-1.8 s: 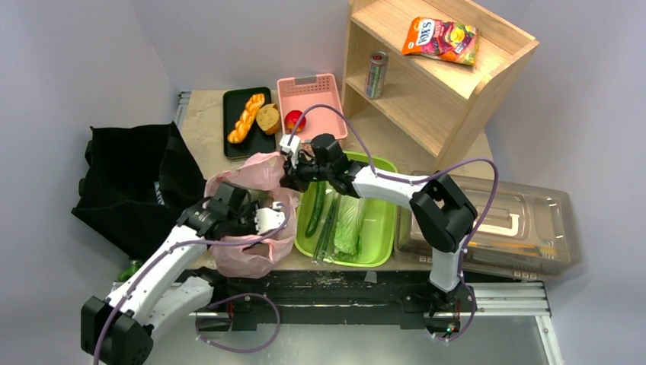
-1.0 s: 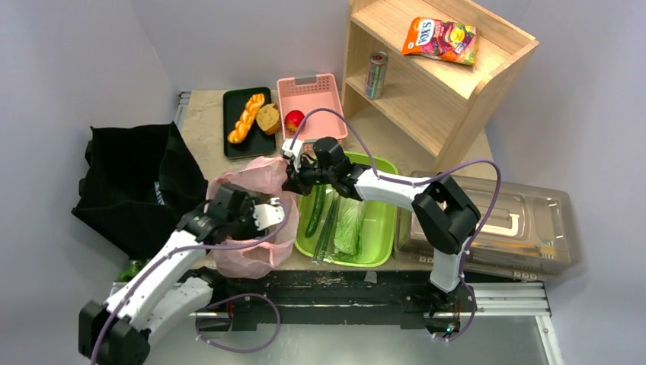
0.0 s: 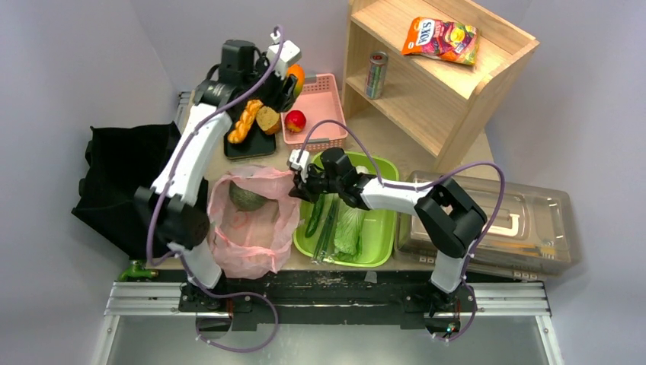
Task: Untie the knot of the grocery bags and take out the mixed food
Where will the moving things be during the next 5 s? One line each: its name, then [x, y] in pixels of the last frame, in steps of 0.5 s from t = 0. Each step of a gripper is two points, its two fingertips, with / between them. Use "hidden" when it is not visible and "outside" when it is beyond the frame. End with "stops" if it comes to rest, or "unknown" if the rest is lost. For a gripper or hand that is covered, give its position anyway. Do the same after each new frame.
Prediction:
pink plastic bag: [253, 221] [255, 222] [250, 215] [252, 214] [256, 215] [259, 216] [261, 213] [262, 210] [265, 213] stops
orange-green mango: [293, 82] [305, 93] [323, 117] [327, 122] stops
green melon: [248, 194] [248, 194] [248, 194] hidden hidden hidden hidden hidden hidden [267, 206] [281, 160]
robot's left gripper: [281, 86]/[294, 98] [295, 95]/[306, 105] [258, 78]/[279, 99] [268, 197]/[268, 204] [270, 215]/[270, 221] [274, 214]/[276, 219] [272, 204]/[278, 213] [275, 211]/[276, 212] [277, 196]/[278, 197] [269, 183]/[269, 184] [267, 136]/[268, 137]
robot's right gripper: [289, 194]/[289, 193] [289, 190]/[290, 189] [282, 181]/[282, 180] [282, 191]/[282, 190] [299, 188]/[300, 187] [300, 189]/[300, 188] [301, 190]/[302, 189] [306, 186]/[306, 185] [300, 189]/[300, 189] stops

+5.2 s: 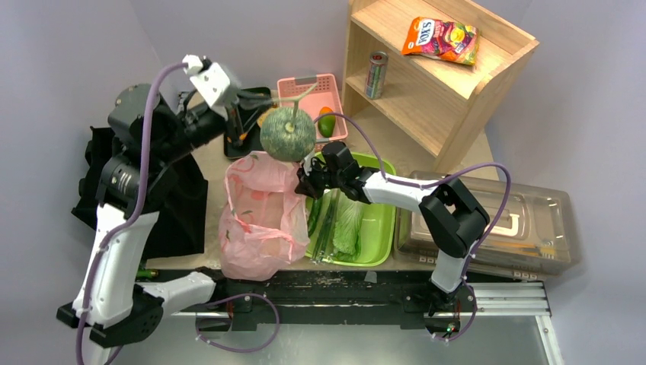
pink plastic bag: [263, 216] [262, 216] [262, 216] [261, 216] [262, 215] [267, 220] [266, 220] [263, 221] [256, 225] [246, 232] [227, 235]
green melon: [288, 134] [298, 80] [304, 82] [313, 97] stops
black tote bag: [139, 188] [139, 188] [139, 188] [139, 188] [139, 188] [139, 188] [139, 188] [139, 188] [138, 189] [143, 182] [147, 166]
robot's left gripper: [271, 98]/[272, 100] [297, 46]/[298, 47] [305, 55]/[311, 60] [243, 63]/[263, 79] [234, 193]/[236, 196] [268, 217]/[274, 224] [246, 178]/[265, 202] [163, 161]/[203, 175] [154, 194]/[177, 197] [156, 154]/[158, 154] [117, 100]/[119, 101]
robot's right gripper: [295, 191]/[295, 190] [295, 194]/[295, 193] [295, 194]/[295, 193] [295, 190]/[296, 189] [300, 190]/[300, 189] [300, 190]/[300, 189] [302, 191]/[303, 190] [300, 197]/[304, 186] [291, 204]/[294, 191] [277, 211]/[277, 210] [247, 214]/[248, 214]

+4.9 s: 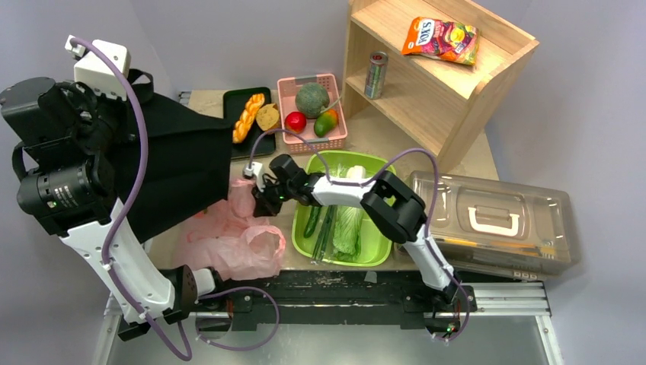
pink plastic bag: [230, 236] [207, 232] [207, 232] [207, 232] [207, 232] [207, 232] [207, 232] [194, 223] [196, 209] [204, 209] [204, 217]
black tote bag: [149, 161] [126, 199] [161, 223] [179, 219] [187, 210] [190, 208] [190, 207] [181, 178] [197, 176] [216, 196] [224, 202]
teal candy bag: hidden hidden hidden hidden [182, 206] [182, 206] [182, 206] [171, 174] [183, 168] [209, 185] [220, 188]
yellow snack bag: hidden hidden hidden hidden hidden hidden hidden hidden [184, 192] [205, 212] [213, 217]
robot's left gripper: [119, 101]/[121, 102] [120, 132]/[123, 133] [177, 182]/[178, 183] [224, 179]/[244, 199] [106, 151]/[157, 163] [82, 202]/[131, 192] [122, 234]/[149, 220] [124, 156]/[125, 156] [165, 166]/[166, 167] [202, 185]/[203, 185] [215, 191]/[216, 191]
robot's right gripper: [254, 216]/[254, 215] [221, 205]/[231, 194] [256, 185]/[269, 174] [273, 175]/[285, 161] [242, 145]/[256, 127] [199, 171]/[213, 146] [202, 172]/[208, 162] [216, 168]/[217, 167] [246, 214]/[246, 211] [271, 199]/[278, 181] [248, 184]/[248, 182]

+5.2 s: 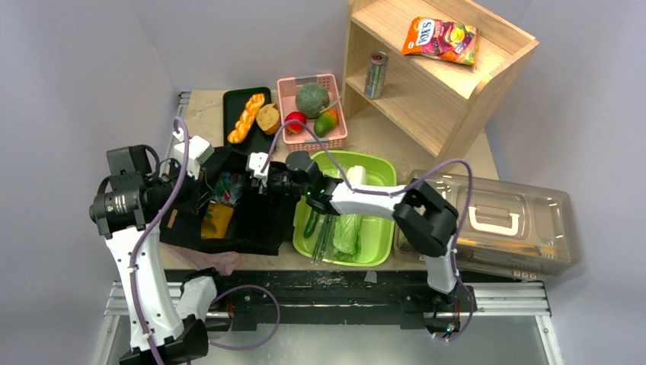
pink plastic bag: [204, 220] [208, 227] [208, 227] [207, 225] [207, 224] [207, 227] [207, 232] [207, 232] [212, 231] [221, 230] [227, 229]
black tote bag: [226, 204] [230, 210] [230, 213] [228, 215] [226, 217] [231, 219] [237, 222] [237, 221] [241, 218] [248, 214] [246, 207]
teal candy bag: [224, 190] [228, 197] [230, 200] hidden hidden hidden hidden hidden hidden [252, 204] [250, 180]
yellow snack bag: [216, 219] [224, 225] [226, 225] [225, 227] [224, 229] [229, 232] [234, 236] [235, 237] [241, 233] [250, 224] hidden
robot's left gripper: [215, 191]/[216, 192] [223, 196]/[224, 197] [230, 199]/[231, 199] [232, 203]/[233, 203] [229, 208]/[229, 208] [231, 214]/[232, 215] [235, 209]/[236, 210] [241, 213]/[241, 214] [241, 210]/[241, 211] [233, 191]/[234, 191] [221, 180]/[222, 181]
robot's right gripper: [241, 190]/[242, 188] [240, 211]/[240, 187] [242, 221]/[235, 193] [233, 204]/[232, 202] [249, 196]/[249, 195] [237, 223]/[230, 199] [243, 233]/[234, 204] [238, 230]/[227, 202] [238, 214]/[237, 213] [261, 208]/[260, 205] [269, 192]/[269, 189]

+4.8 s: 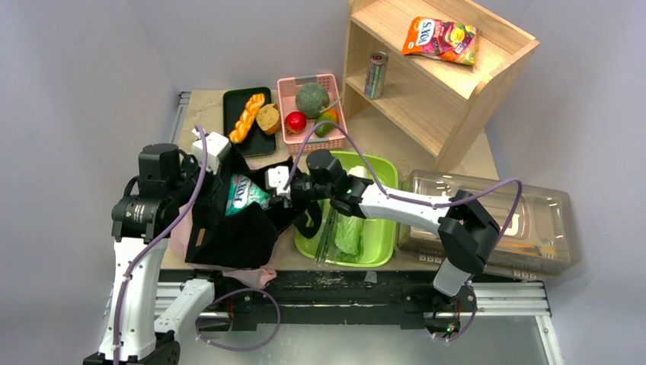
pink plastic bag: [224, 230] [233, 227] [240, 224] [240, 224] [240, 224] [242, 226] [247, 219] [242, 210] [230, 210] [229, 210] [221, 212]
black tote bag: [245, 209] [247, 204] [249, 200] [249, 200] [249, 200] [254, 198] [256, 199] [254, 198] [236, 206] [229, 191] [240, 203]
teal candy bag: [247, 196] [256, 148] [274, 83] hidden [392, 6] stops
yellow snack bag: hidden hidden [252, 210] [252, 210] [252, 210] [250, 211] [253, 211] [241, 207] [222, 206] stops
robot's left gripper: [221, 182]/[222, 182] [223, 181]/[224, 181] [221, 178]/[222, 179] [225, 179]/[226, 179] [227, 179]/[228, 179] [226, 176]/[227, 176] [228, 170]/[229, 171] [209, 146]/[210, 146] [211, 154]/[212, 154] [211, 144]/[212, 144] [224, 160]/[225, 160]
robot's right gripper: [263, 202]/[263, 199] [273, 175]/[273, 172] [293, 90]/[294, 88] outside [383, 1]/outside [340, 57]/[364, 31] [279, 168]/[279, 167] [271, 152]/[272, 144] [258, 177]/[258, 175] [231, 194]/[230, 193] [256, 218]/[257, 196]

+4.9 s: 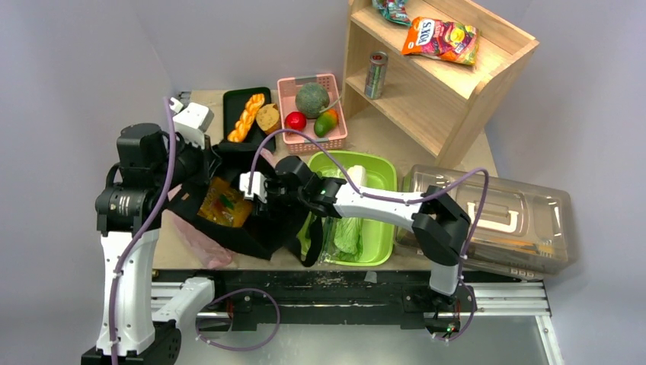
pink plastic bag: [222, 212] [214, 212] [212, 212] [212, 212] [212, 212] [212, 214] [212, 216] [212, 216] [212, 218] [207, 218] [204, 218]
black tote bag: [240, 203] [237, 205] [236, 205] [236, 203] [237, 203] [240, 203] [243, 205] [242, 203] [238, 193] [229, 189] [224, 188]
yellow snack bag: [225, 205] [224, 209] [223, 208] [224, 206] [225, 204] [227, 202] hidden hidden [233, 198] [240, 172] [263, 116]
robot's left gripper: [221, 156]/[221, 157] [229, 166]/[230, 166] [229, 164]/[230, 165] [226, 159]/[227, 160] [224, 154]/[225, 155] [230, 152]/[231, 152] [242, 158]/[243, 159] [240, 162]/[240, 162] [227, 154]/[228, 154] [212, 150]/[213, 150] [209, 151]/[210, 151]
robot's right gripper: [254, 213]/[255, 193] [243, 226]/[247, 196] [232, 221]/[241, 194] [236, 217]/[246, 187] [246, 213]/[263, 187] [236, 217]/[253, 193] [231, 231]/[241, 206] [231, 224]/[232, 218] [241, 220]/[242, 218] [256, 183]/[256, 182] [275, 148]/[276, 146]

